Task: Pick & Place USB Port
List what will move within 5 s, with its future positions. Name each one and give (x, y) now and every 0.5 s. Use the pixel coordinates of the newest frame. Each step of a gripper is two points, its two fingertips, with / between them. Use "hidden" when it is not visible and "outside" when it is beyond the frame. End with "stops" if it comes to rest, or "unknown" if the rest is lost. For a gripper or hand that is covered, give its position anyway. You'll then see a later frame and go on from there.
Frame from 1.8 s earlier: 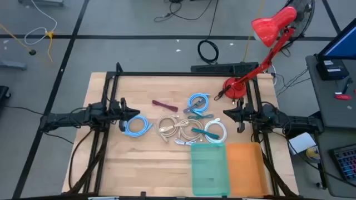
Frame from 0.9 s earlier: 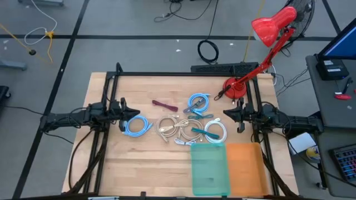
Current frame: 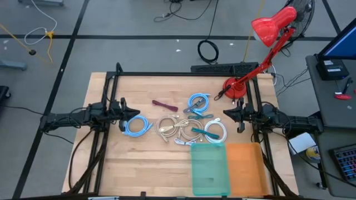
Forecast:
robot's left gripper: (140, 112)/(140, 113) (140, 112)/(140, 113) (140, 112)/(140, 113) (140, 112)/(140, 113) (135, 102)/(135, 102) (101, 82)/(101, 83) (145, 85)/(145, 86) (155, 96)/(155, 97) (152, 95)/(152, 96) stops
robot's right gripper: (222, 114)/(222, 114) (222, 114)/(222, 114) (222, 114)/(222, 114) (222, 114)/(222, 114) (222, 114)/(222, 114) (222, 114)/(222, 114) (222, 114)/(222, 114) (222, 114)/(222, 114) (237, 102)/(237, 102) (233, 94)/(234, 93) (204, 94)/(207, 87)

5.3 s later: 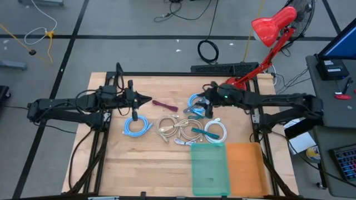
grey bundled cable: (194, 106) (194, 106) (194, 106) (192, 106) (192, 104) (194, 100) (194, 100) (197, 99) (196, 100) (195, 100) (190, 101)
robot's left gripper: (152, 98)/(152, 99) (152, 98)/(152, 99) (152, 99)/(152, 99) (152, 99)/(152, 100) (152, 99)/(152, 100) (152, 99)/(152, 100) (152, 99)/(153, 100) (152, 99)/(152, 100) (160, 96)/(160, 96) (177, 103)/(177, 106) (176, 96)/(178, 105)
robot's right gripper: (195, 103)/(196, 97) (195, 110)/(196, 104) (194, 108)/(195, 102) (194, 108)/(194, 103) (195, 106)/(195, 104) (196, 101)/(196, 101) (192, 98)/(192, 98) (192, 97)/(192, 97) (192, 95)/(192, 95) (191, 94)/(191, 94) (185, 96)/(185, 96)

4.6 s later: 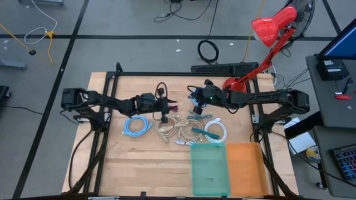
grey bundled cable: (194, 101) (189, 101) (185, 101) (182, 101) (180, 101) (180, 101) (178, 104) (175, 107) (172, 110) (172, 112) (171, 113)
robot's left gripper: (177, 102)/(178, 106) (177, 96)/(179, 105) (180, 98)/(182, 107) (182, 97)/(183, 106) (182, 98)/(183, 108) (182, 103)/(182, 105) (181, 107)/(181, 107) (175, 110)/(175, 110) (175, 112)/(175, 113) (175, 116)/(175, 117) (175, 116)/(175, 117)
robot's right gripper: (190, 94)/(190, 94) (184, 98)/(184, 98) (182, 98)/(182, 98) (181, 99)/(181, 99) (179, 99)/(179, 99) (179, 99)/(179, 99) (182, 97)/(183, 94) (180, 107)/(182, 99) (176, 116)/(177, 107) (175, 115)/(176, 106) (173, 118)/(173, 109)

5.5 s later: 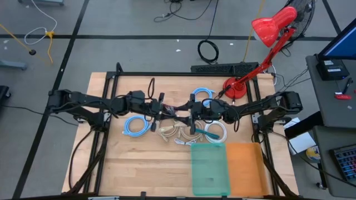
grey bundled cable: (171, 113) (175, 114) (179, 114) (194, 121) (219, 138) (233, 160) hidden hidden hidden hidden hidden
robot's left gripper: (176, 116)/(176, 117) (178, 117)/(178, 117) (173, 118)/(172, 120) (165, 117)/(164, 119) (165, 116)/(164, 118) (166, 114)/(165, 116) (160, 132)/(159, 134) (155, 145)/(154, 147) stops
robot's right gripper: (173, 117)/(173, 110) (170, 115)/(171, 112) (173, 112)/(173, 111) (188, 123)/(188, 123) (217, 140)/(217, 140) (230, 160)/(230, 160) (241, 160)/(241, 160) (247, 160)/(248, 160) (249, 161)/(250, 161) (255, 161)/(255, 161) (257, 162)/(257, 162)

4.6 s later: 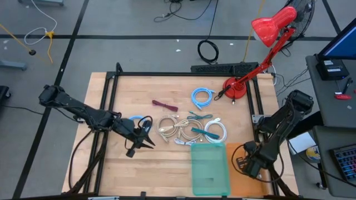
robot's left gripper: (155, 146)/(154, 148) (154, 146)/(153, 149) (155, 145)/(153, 148) (155, 145)/(154, 148) (155, 145)/(154, 148) (155, 145)/(154, 148) (157, 142)/(156, 145) (161, 109)/(162, 112) (162, 99)/(162, 101) (161, 97)/(162, 100) (162, 109)/(163, 111)
robot's right gripper: (254, 162)/(254, 162) (257, 162)/(257, 162) (256, 162)/(258, 162) (256, 163)/(259, 162) (246, 153)/(249, 152) (216, 134)/(217, 132) (207, 111)/(209, 107) (207, 101)/(209, 98) (209, 97)/(212, 95) (209, 100)/(211, 98) (206, 109)/(207, 106)

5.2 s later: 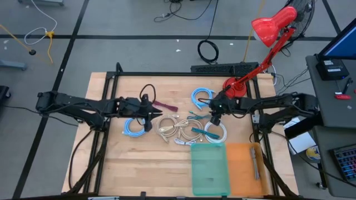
blue coiled cable: (201, 97) (201, 97) (201, 97) (201, 97) (201, 97) (201, 96) (198, 98) (200, 116) (205, 148) (206, 159) (206, 159)
robot's right gripper: (209, 111)/(210, 107) (200, 95)/(205, 90) (201, 91)/(206, 87) (206, 91)/(210, 86) (206, 93)/(211, 89) (207, 93)/(209, 91) (205, 94)/(206, 94) (209, 111)/(210, 110) (213, 150)/(214, 149) (215, 155)/(217, 154) (217, 154)/(219, 153)

